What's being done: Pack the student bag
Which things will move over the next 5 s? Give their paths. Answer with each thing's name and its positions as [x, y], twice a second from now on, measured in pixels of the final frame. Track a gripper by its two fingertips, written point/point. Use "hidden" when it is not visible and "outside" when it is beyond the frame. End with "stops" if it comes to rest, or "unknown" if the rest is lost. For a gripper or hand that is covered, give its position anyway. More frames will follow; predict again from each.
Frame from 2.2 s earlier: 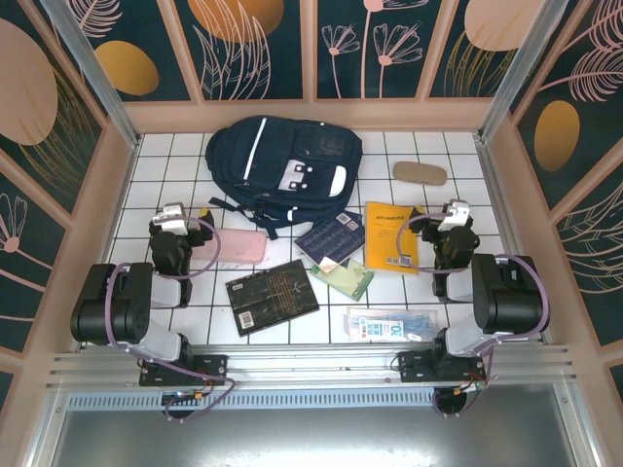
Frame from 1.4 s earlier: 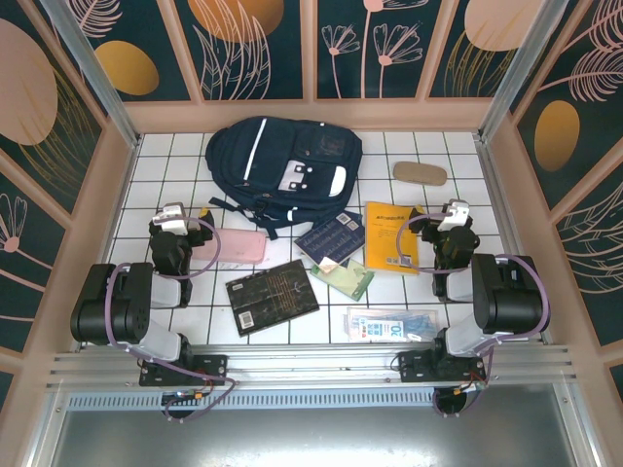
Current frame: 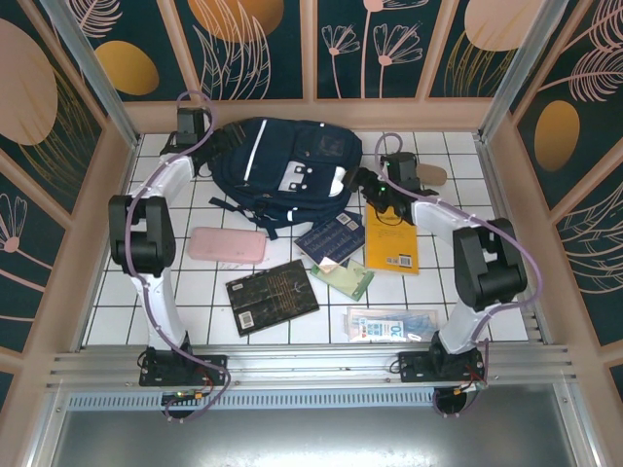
navy blue backpack: [283, 170] [284, 170] [285, 170] [281, 170] [280, 166] [285, 160] [287, 159] [288, 158] [298, 154] [306, 151] [308, 152]
robot's left gripper: [214, 146]/[236, 134] [230, 159]/[248, 149] [238, 160]/[238, 160] [231, 161]/[232, 160] [237, 154]/[237, 153] [253, 134]/[254, 134] [254, 138]/[255, 138] [259, 141]/[259, 140] [251, 132]/[263, 121] [275, 182]/[286, 181] [293, 188]/[306, 186]
robot's right gripper: [345, 180]/[364, 194] [338, 188]/[356, 203] [333, 186]/[347, 197] [339, 156]/[349, 164] [348, 136]/[370, 151] [314, 164]/[332, 178] [278, 171]/[298, 149] [268, 164]/[281, 147] [282, 147]/[283, 147] [303, 115]/[303, 115] [305, 124]/[305, 124]

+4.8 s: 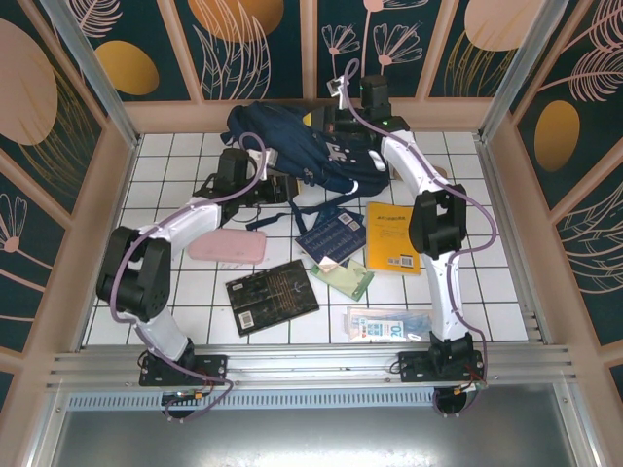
navy blue backpack: [308, 151] [308, 154] [309, 152] [311, 150] [311, 151] [312, 152] [313, 154] [313, 156] [317, 163] stops
robot's left gripper: [287, 188]/[299, 187] [295, 184]/[306, 182] [294, 182]/[306, 179] [297, 177]/[308, 175] [305, 180]/[314, 179] [309, 182]/[318, 180] [310, 180]/[313, 180] [305, 183]/[306, 183] [295, 187]/[295, 187] [303, 193]/[314, 194] [311, 201]/[322, 202]
robot's right gripper: [305, 120]/[306, 120] [304, 126]/[304, 126] [309, 124]/[309, 124] [312, 121]/[312, 121] [313, 122]/[313, 123] [314, 124]/[314, 124] [314, 127]/[314, 127] [314, 132]/[314, 133] [316, 144]/[316, 144] stops

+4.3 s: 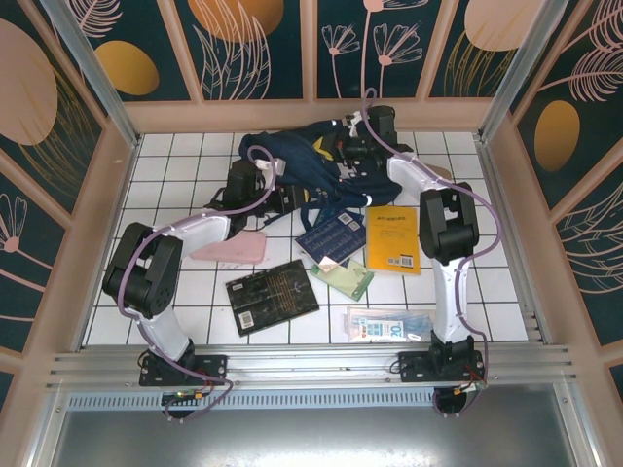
navy blue backpack: [319, 167] [319, 167] [319, 167] [318, 167] [319, 167] [320, 168] [322, 169] [326, 173] [332, 176] [336, 173] [341, 170]
brown glasses case: [425, 174] [425, 174] [425, 174] [425, 174] [425, 174] [425, 174] [426, 174] [430, 174] [435, 173] [439, 173] [444, 172]
robot's left gripper: [297, 195]/[306, 194] [307, 196]/[318, 197] [313, 197]/[322, 198] [314, 197]/[320, 197] [315, 201]/[315, 201] [299, 198]/[300, 198] [281, 195]/[281, 195] [265, 191]/[265, 190] [267, 202]/[277, 200] [245, 207]/[259, 204] [247, 211]/[262, 208]
robot's right gripper: [316, 148]/[316, 148] [316, 146]/[316, 146] [315, 144]/[315, 145] [313, 147]/[313, 147] [313, 152]/[313, 153] [313, 158]/[314, 158] [314, 161]/[315, 161] [315, 174]/[320, 176] [327, 162]/[343, 165] [293, 190]/[317, 184] [312, 185]/[312, 185]

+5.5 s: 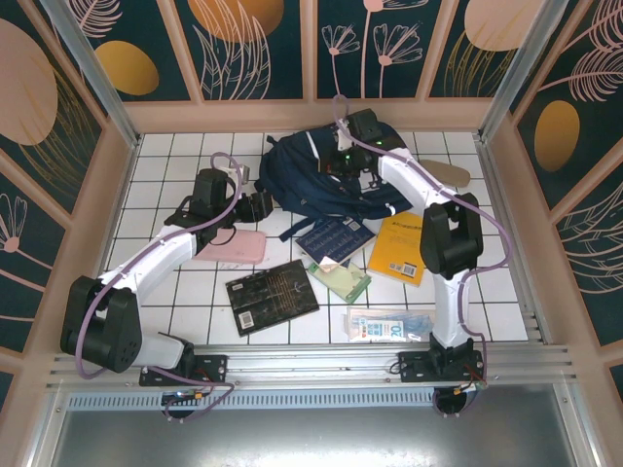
navy blue backpack: [338, 173] [335, 176] [334, 174] [332, 175] [331, 175] [332, 177] [339, 177] [349, 178] [356, 176] stops
robot's left gripper: [253, 202]/[270, 201] [267, 203]/[283, 205] [279, 207]/[293, 211] [284, 197]/[295, 201] [291, 201]/[292, 201] [289, 202]/[289, 202] [298, 208]/[299, 208] [314, 203]/[315, 203] [318, 208]/[318, 208] [312, 211]/[318, 213] [315, 234]/[329, 234]
robot's right gripper: [320, 169]/[321, 169] [318, 167]/[318, 167] [317, 163]/[317, 163] [315, 163]/[315, 163] [315, 162]/[315, 163] [318, 169]/[318, 170] [336, 169]/[352, 177] [337, 206]/[345, 225] [335, 206]/[336, 210] [348, 210]/[348, 210] [346, 209]/[346, 209]

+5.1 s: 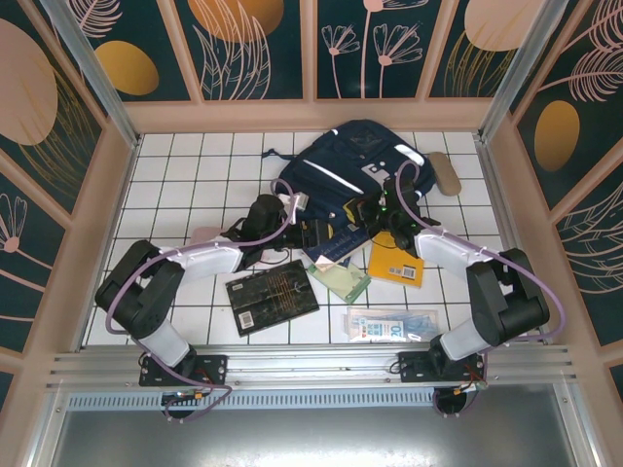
navy blue backpack: [355, 175] [355, 175] [355, 173] [355, 173] [354, 173] [352, 177] [349, 181] [339, 182] [328, 184] [291, 181] [280, 185]
robot's left gripper: [319, 233]/[331, 231] [323, 228]/[333, 223] [327, 226]/[336, 221] [331, 223]/[340, 218] [334, 219]/[337, 218] [327, 224]/[327, 224] [319, 229]/[320, 229] [300, 228]/[301, 228] [292, 223]/[292, 224] [278, 227]/[279, 227] [290, 233]/[290, 233]
robot's right gripper: [346, 208]/[346, 208] [345, 207]/[345, 208] [344, 204]/[344, 204] [343, 201]/[343, 202] [342, 201]/[342, 202] [342, 210]/[343, 210] [347, 213]/[347, 213] [354, 212]/[354, 213] [356, 200]/[357, 200] [324, 179]/[325, 179] [346, 168]/[360, 179]

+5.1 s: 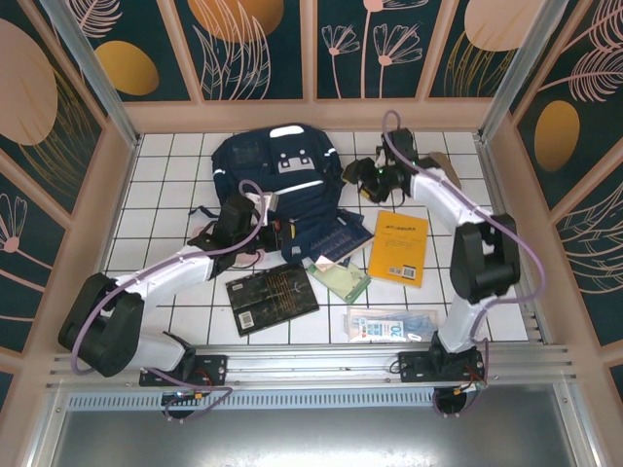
navy blue backpack: [279, 186] [280, 186] [280, 186] [280, 186] [278, 183] [282, 181] [291, 178] [299, 177] [299, 176] stops
robot's left gripper: [292, 230]/[292, 230] [300, 229]/[300, 229] [298, 230]/[299, 230] [298, 231]/[299, 231] [292, 231]/[293, 231] [284, 228]/[284, 228] [267, 223]/[267, 223] [253, 216]/[253, 216] [244, 202]/[247, 201] [225, 185]/[240, 179] [233, 189]/[249, 184]
robot's right gripper: [345, 179]/[358, 190] [307, 194]/[317, 208] [308, 197]/[318, 211] [300, 210]/[312, 224] [301, 215]/[301, 216] [327, 202]/[327, 202] [342, 192]/[342, 192] [346, 189]/[346, 189] [346, 188]/[346, 189] [341, 192]/[341, 193] [349, 181]/[364, 189]

